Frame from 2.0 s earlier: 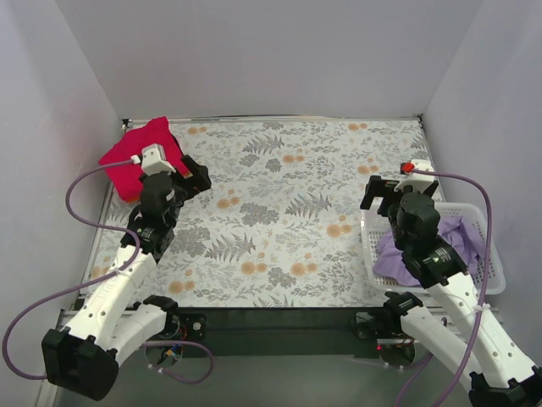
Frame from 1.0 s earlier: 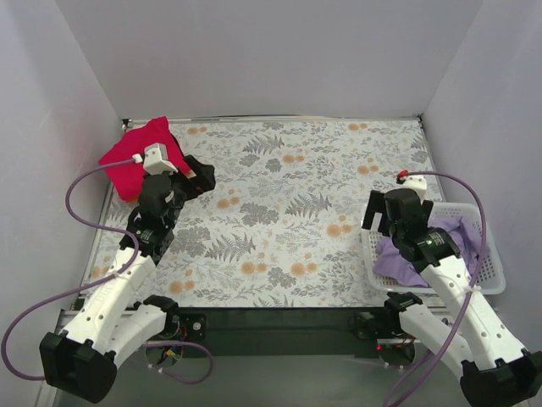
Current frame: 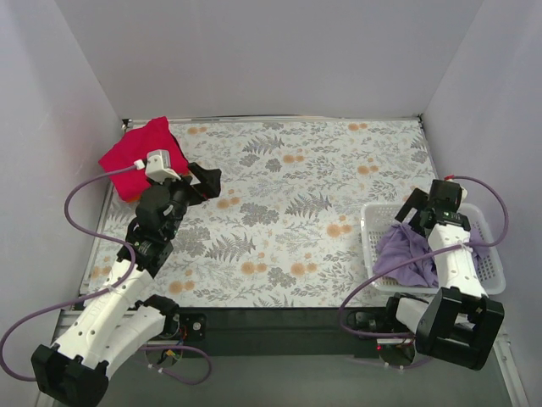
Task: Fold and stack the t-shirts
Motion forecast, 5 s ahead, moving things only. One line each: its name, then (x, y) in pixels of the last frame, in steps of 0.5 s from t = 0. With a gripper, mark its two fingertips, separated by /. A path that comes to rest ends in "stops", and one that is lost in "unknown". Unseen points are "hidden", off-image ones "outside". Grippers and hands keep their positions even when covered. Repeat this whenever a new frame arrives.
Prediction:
purple t-shirt: (428, 251) (428, 252) (421, 242) (395, 165) (320, 158) (268, 164) (259, 199) (261, 202) (264, 206) stops
robot's left gripper: (191, 176)/(220, 169) (191, 176)/(220, 169) (193, 177)/(222, 170) (193, 177)/(222, 171) (194, 178)/(223, 171) (193, 178)/(223, 171) (195, 186)/(224, 177) (211, 179)/(239, 173) (226, 168)/(251, 165) (235, 168)/(255, 167) (246, 174)/(249, 173)
robot's right gripper: (403, 219)/(432, 237) (415, 225)/(425, 233) (447, 178)/(449, 179) (396, 85)/(399, 85) (278, 76)/(280, 75) (254, 73)/(257, 71) (327, 154)/(330, 154) (314, 183)/(346, 179) (307, 195)/(337, 189) (304, 199)/(333, 193) (304, 199)/(333, 193)

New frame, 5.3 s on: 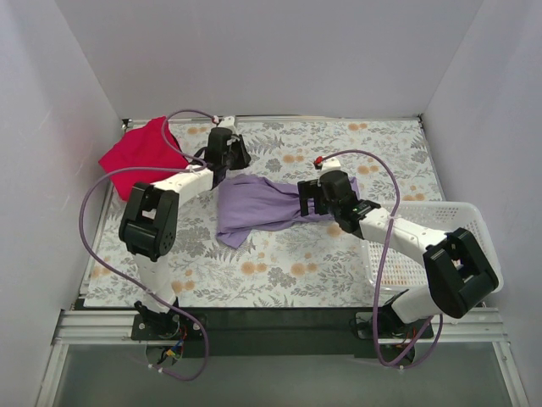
robot's left gripper: (246, 159)/(251, 158) (243, 171)/(255, 169) (246, 179)/(253, 179) (244, 177)/(246, 177) (241, 171)/(243, 171) (239, 174)/(241, 174) (227, 170)/(230, 170) (214, 168)/(217, 168) (212, 184)/(215, 183) stops
robot's right gripper: (301, 202)/(329, 196) (301, 202)/(329, 196) (301, 201)/(329, 195) (299, 196)/(327, 191) (304, 190)/(329, 186) (320, 189)/(334, 188) (328, 182)/(330, 182) (317, 208)/(337, 205) (302, 200)/(321, 196) (290, 211)/(306, 206) (298, 211)/(301, 210)

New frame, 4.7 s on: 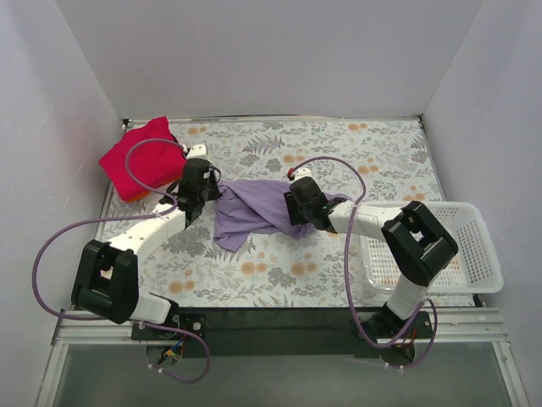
purple t-shirt: (264, 209) (261, 209) (271, 209) (280, 212) (281, 215) stops
robot's left gripper: (213, 185)/(216, 185) (213, 186)/(216, 185) (228, 192)/(235, 192) (230, 197)/(257, 197) (234, 198)/(252, 198) (235, 199)/(249, 199) (237, 204)/(246, 203) (238, 207)/(241, 207) (232, 225)/(238, 225) (243, 216)/(257, 216) (235, 217)/(249, 217)
robot's right gripper: (292, 215)/(304, 211) (302, 200)/(304, 200) (341, 181)/(343, 181) (362, 186)/(364, 186) (361, 192)/(363, 192) (361, 193)/(364, 193) (362, 193)/(364, 193) (362, 195)/(364, 195) (355, 209)/(358, 209) stops

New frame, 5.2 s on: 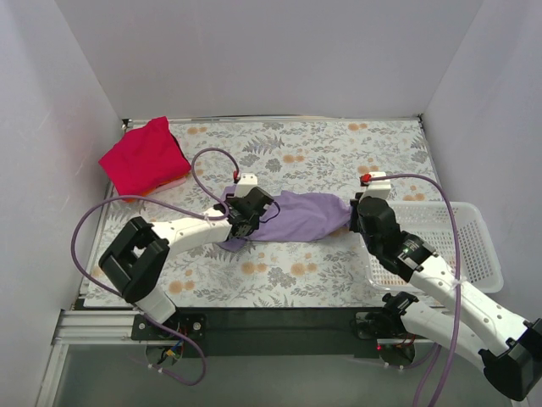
purple t-shirt: (281, 217) (281, 217) (281, 217) (281, 217) (281, 216) (278, 205) (272, 189) (266, 188) (276, 206) (282, 212) (276, 207)
robot's left gripper: (234, 218)/(248, 218) (238, 214)/(242, 214) (235, 215)/(243, 215) (236, 217)/(241, 217) (234, 212)/(238, 212) (229, 193)/(232, 193) (204, 122)/(208, 122) (132, 82)/(136, 81) (145, 88)/(150, 87) (202, 126)/(205, 125) (229, 121)/(232, 121)
robot's right gripper: (353, 207)/(355, 207) (353, 207)/(355, 207) (352, 208)/(354, 208) (351, 208)/(354, 208) (352, 206)/(354, 206) (355, 186)/(357, 186) (375, 133)/(378, 132) (393, 105)/(396, 104) (402, 108)/(405, 107) (360, 139)/(362, 139) (358, 136)/(360, 136)

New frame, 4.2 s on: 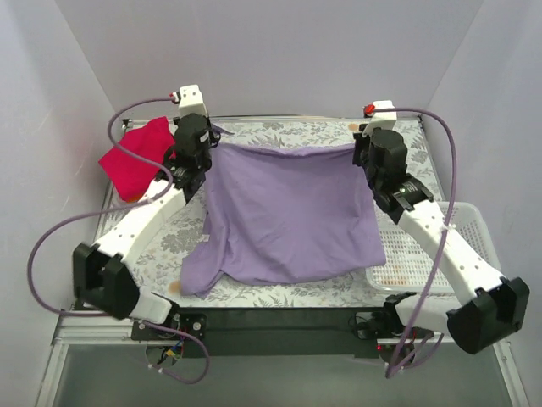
purple t-shirt: (285, 215) (279, 210) (274, 205) (269, 200) (269, 200) (268, 200) (258, 198) stops
robot's left gripper: (199, 121)/(203, 120) (228, 127)/(231, 127) (230, 117)/(257, 117) (231, 140)/(259, 137) (237, 179)/(262, 176) (234, 185)/(258, 180) (215, 181)/(239, 173) (214, 182)/(238, 174) (214, 182)/(238, 174) (212, 182)/(236, 174) (208, 183)/(232, 174)
robot's right gripper: (358, 139)/(361, 138) (358, 138)/(360, 138) (351, 122)/(369, 123) (331, 138)/(356, 136) (314, 186)/(338, 181) (320, 199)/(344, 194) (316, 205)/(337, 200) (307, 207)/(325, 201) (308, 210)/(321, 205) (314, 210)/(316, 210) (350, 199)/(352, 198)

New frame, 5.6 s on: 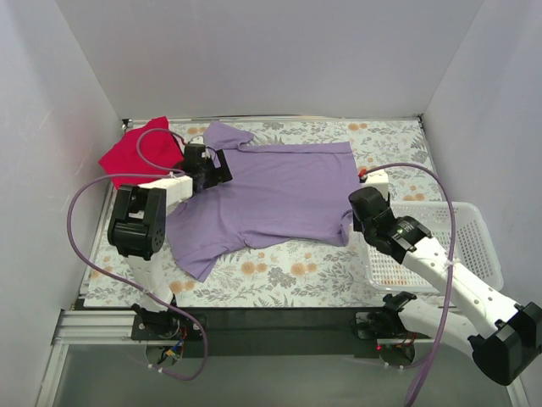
purple t-shirt: (259, 198) (260, 198) (262, 198) (264, 196) (267, 189) (268, 185) (270, 183) stops
robot's left gripper: (206, 183)/(230, 175) (221, 174)/(248, 170) (221, 202)/(247, 196) (226, 197)/(252, 191) (230, 184)/(255, 179) (230, 176)/(256, 172) (203, 170)/(232, 162) (184, 192)/(213, 179) (169, 199)/(198, 184) (172, 196)/(201, 181) (172, 194)/(201, 179)
robot's right gripper: (361, 216)/(375, 215) (341, 212)/(357, 209) (310, 211)/(324, 208) (310, 206)/(322, 204) (312, 188)/(323, 187) (315, 177)/(325, 176) (257, 210)/(265, 204) (227, 237)/(233, 231) (215, 236)/(221, 231) (212, 237)/(218, 231) (209, 234)/(213, 229)

